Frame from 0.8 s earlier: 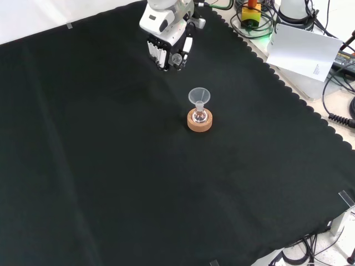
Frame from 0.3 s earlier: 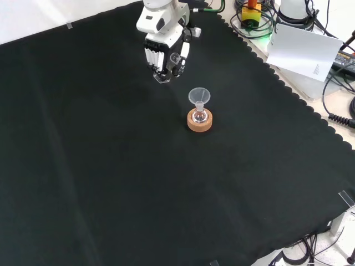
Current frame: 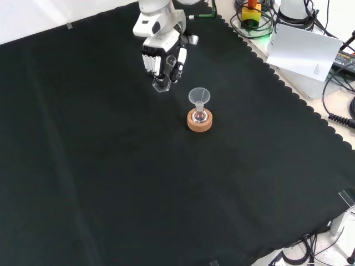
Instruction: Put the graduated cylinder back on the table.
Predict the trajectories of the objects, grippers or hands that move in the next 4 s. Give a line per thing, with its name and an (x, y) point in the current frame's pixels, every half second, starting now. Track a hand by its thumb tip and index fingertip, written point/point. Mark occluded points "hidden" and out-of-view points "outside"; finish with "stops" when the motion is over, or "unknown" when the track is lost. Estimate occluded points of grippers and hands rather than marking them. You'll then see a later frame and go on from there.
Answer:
clear graduated cylinder: (166, 74) (157, 86) (150, 93) (147, 96) (143, 99) (141, 100) (139, 101) stops
five-fingered robot hand: (174, 81)/(161, 83) (165, 94)/(153, 96) (158, 100)/(145, 103) (155, 103)/(142, 106) (151, 106)/(139, 109) (150, 108)/(137, 111) (149, 106)/(130, 111) (149, 104)/(123, 109) (146, 95)/(115, 98)

